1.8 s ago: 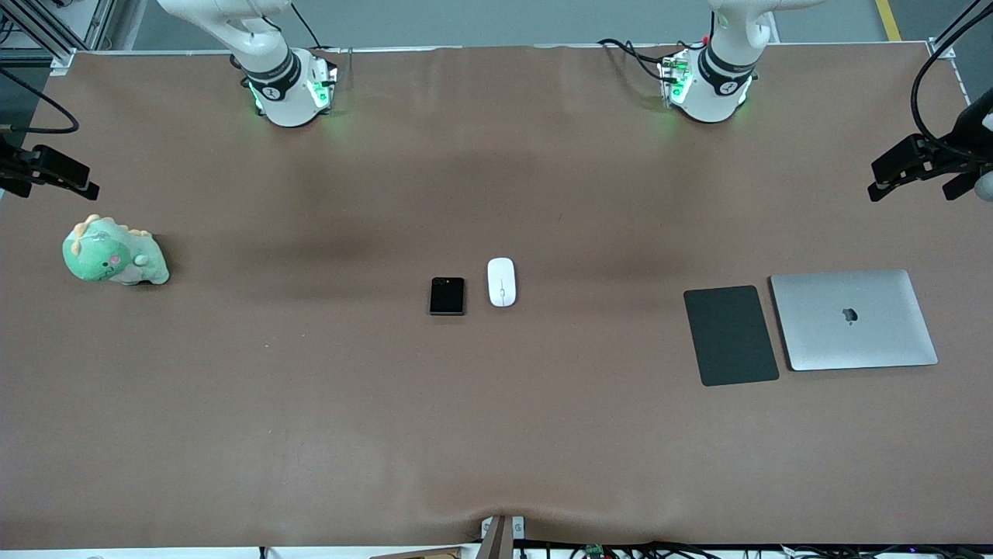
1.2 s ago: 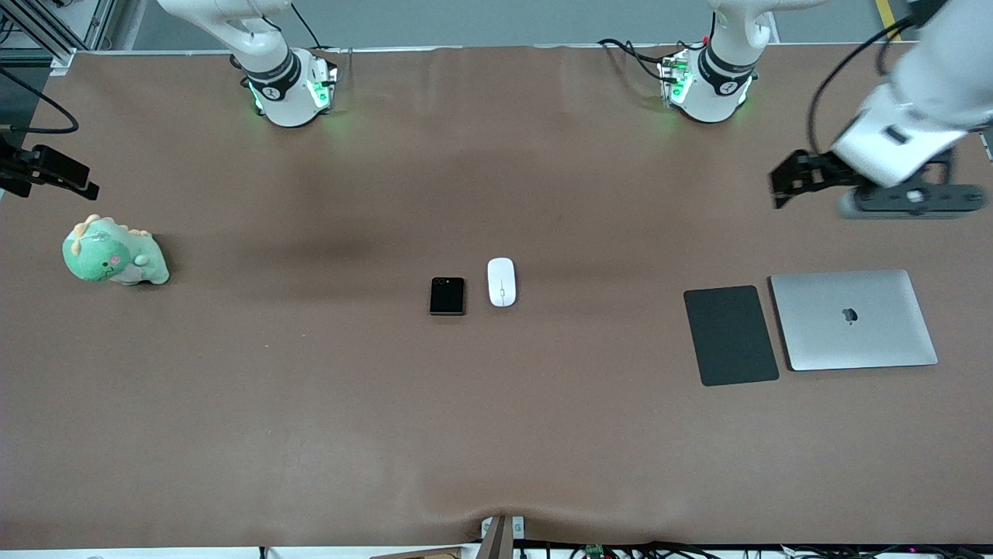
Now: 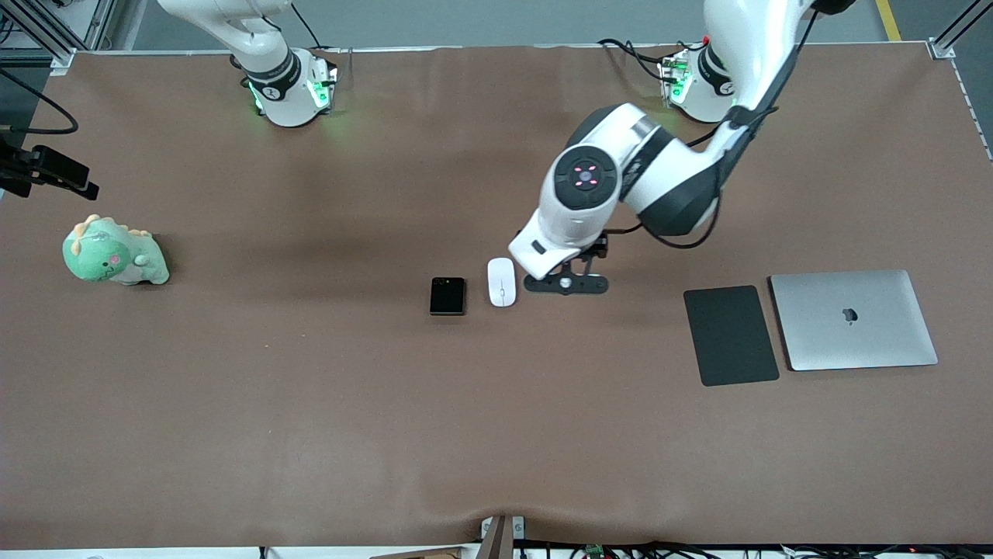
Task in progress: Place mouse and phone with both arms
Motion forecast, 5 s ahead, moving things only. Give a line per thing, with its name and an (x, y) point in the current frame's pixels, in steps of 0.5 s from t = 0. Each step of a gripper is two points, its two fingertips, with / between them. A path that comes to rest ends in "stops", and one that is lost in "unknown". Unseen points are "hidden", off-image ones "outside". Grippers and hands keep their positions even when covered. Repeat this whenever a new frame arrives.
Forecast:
white computer mouse: (501, 281) (501, 281) hidden hidden (501, 281) (502, 282) (521, 304) hidden hidden hidden (726, 342)
robot's left gripper: (531, 255)/(580, 257) (498, 272)/(542, 268) (482, 285)/(522, 277) (483, 287)/(522, 280) (484, 284)/(520, 278) (488, 282)/(513, 279) (501, 302)/(527, 297) (564, 344)/(593, 339) (628, 356)/(659, 351) (682, 350)/(712, 348) (713, 347)/(742, 346)
robot's right gripper: (33, 192)/(95, 194) (33, 192)/(95, 195) (39, 200)/(100, 202) (56, 218)/(114, 221) (64, 226)/(121, 229) (89, 243)/(144, 245) (126, 260)/(179, 259) (194, 272)/(243, 267) (248, 268)/(295, 260) (309, 272)/(353, 262) (353, 276)/(396, 268)

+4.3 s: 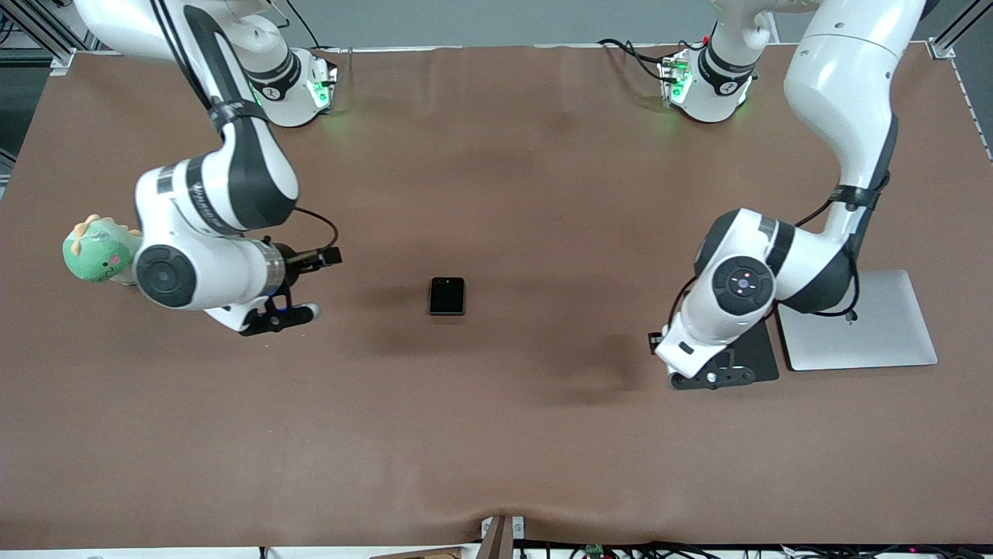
small black phone: (447, 295) (447, 295) (447, 295) (447, 295) (447, 295) (447, 295) (447, 295) (447, 295) (417, 298) (382, 301) (336, 300)
robot's left gripper: (663, 353)/(693, 350) (707, 348)/(737, 347) (711, 345)/(740, 343) (717, 342)/(744, 340) (723, 341)/(750, 340) (723, 341)/(750, 339) (718, 340)/(745, 338) (718, 340)/(745, 339) (717, 339)/(748, 338) (721, 347)/(764, 346) (776, 332)/(830, 326)
robot's right gripper: (289, 268)/(334, 257) (335, 274)/(379, 266) (372, 281)/(415, 274) (402, 286)/(443, 282) (412, 297)/(452, 295) (420, 299)/(459, 298) (429, 298)/(467, 298) (435, 299)/(466, 300) (424, 291)/(456, 294) (385, 302)/(418, 304) (316, 303)/(348, 303)

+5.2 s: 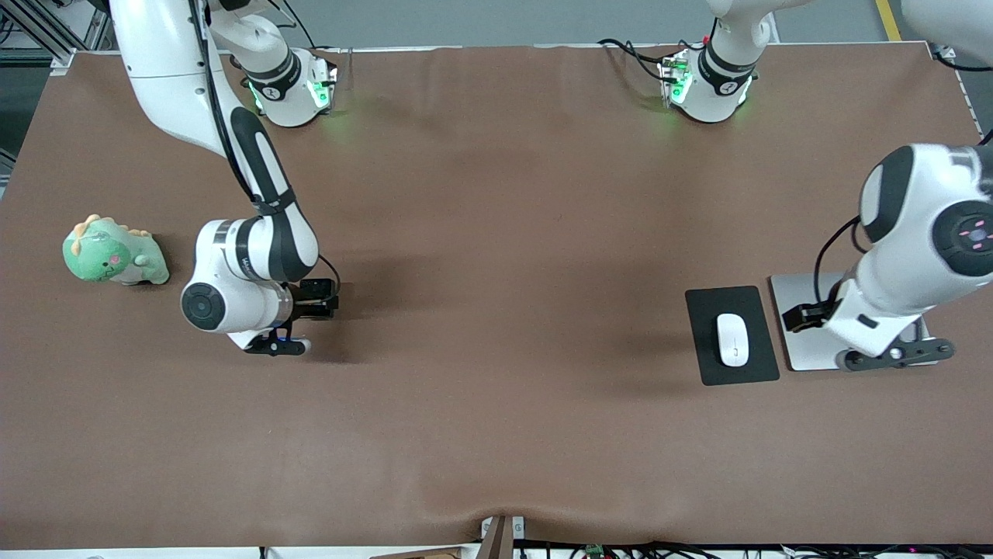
small black phone: (316, 298) (270, 296) (241, 288) (226, 283) stops
robot's left gripper: (798, 327)/(855, 318) (862, 294)/(928, 284) (889, 242)/(960, 235) (876, 208)/(949, 203) (879, 199)/(953, 193) (878, 199)/(951, 193) (871, 198)/(943, 193) (871, 195)/(943, 190) stops
robot's right gripper: (301, 300)/(333, 301) (254, 300)/(285, 299) (217, 294)/(249, 291) (212, 286)/(243, 282) (204, 285)/(240, 281) (189, 311)/(229, 305) (158, 329)/(200, 320) (91, 335)/(139, 325) (23, 326)/(78, 316) outside/(37, 279) outside/(28, 252)

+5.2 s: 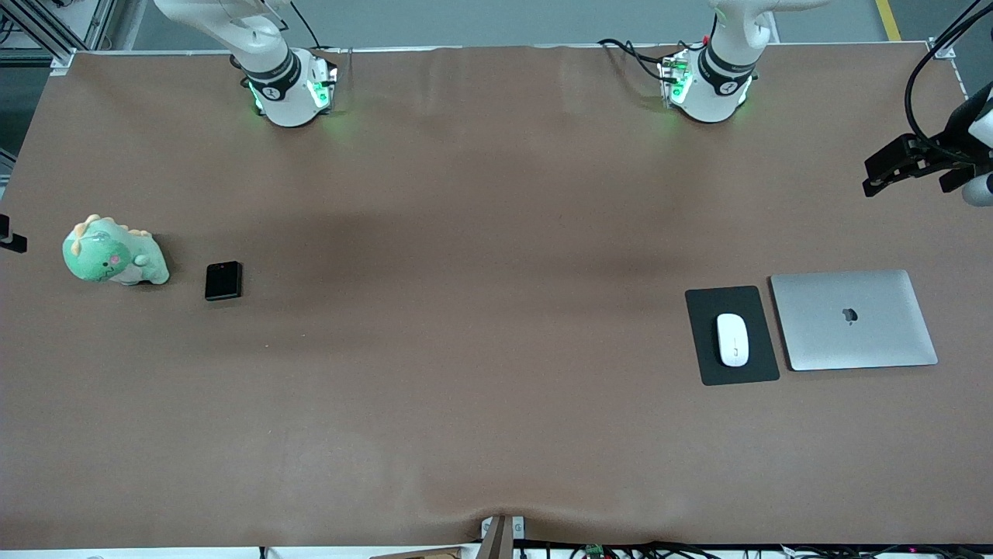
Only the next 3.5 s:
robot's right gripper: outside/(24, 246) outside/(28, 241) outside/(34, 223) (11, 209)/(74, 199) (38, 186)/(99, 178) (34, 189)/(97, 180) (31, 189)/(94, 180) (22, 188)/(85, 182)

